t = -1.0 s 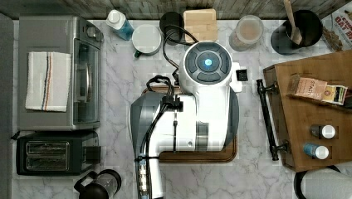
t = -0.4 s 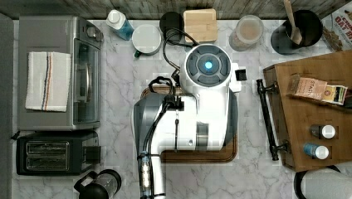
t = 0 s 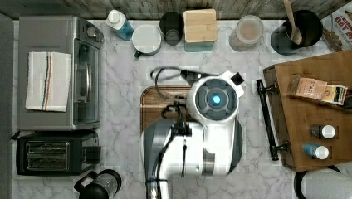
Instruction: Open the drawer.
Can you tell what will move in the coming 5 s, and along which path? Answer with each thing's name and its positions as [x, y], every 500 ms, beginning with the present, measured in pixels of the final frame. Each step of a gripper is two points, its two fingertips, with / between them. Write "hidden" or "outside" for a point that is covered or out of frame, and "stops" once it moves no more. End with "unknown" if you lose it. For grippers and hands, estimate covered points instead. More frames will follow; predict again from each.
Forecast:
wooden drawer with black handle: [312, 110] [312, 110] [312, 110] [312, 110] [312, 110] [312, 110] [312, 110] [312, 110] [311, 111] [306, 112] [298, 114]
gripper: [214, 108]/[187, 104] [239, 116]/[212, 121] [282, 115]/[255, 121] [290, 117]/[266, 125] [289, 111]/[264, 118] [286, 109]/[261, 115] [279, 108]/[255, 114] [278, 109]/[254, 114] [272, 116]/[250, 121] [266, 115]/[244, 122] [260, 116]/[238, 119]

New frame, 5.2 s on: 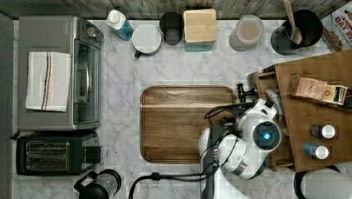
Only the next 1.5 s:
wooden drawer with black handle: [294, 115] [269, 120] [261, 123] [261, 123]
gripper: [251, 118]/[229, 120] [224, 123]/[202, 128] [216, 125]/[194, 129] [217, 125]/[195, 128]

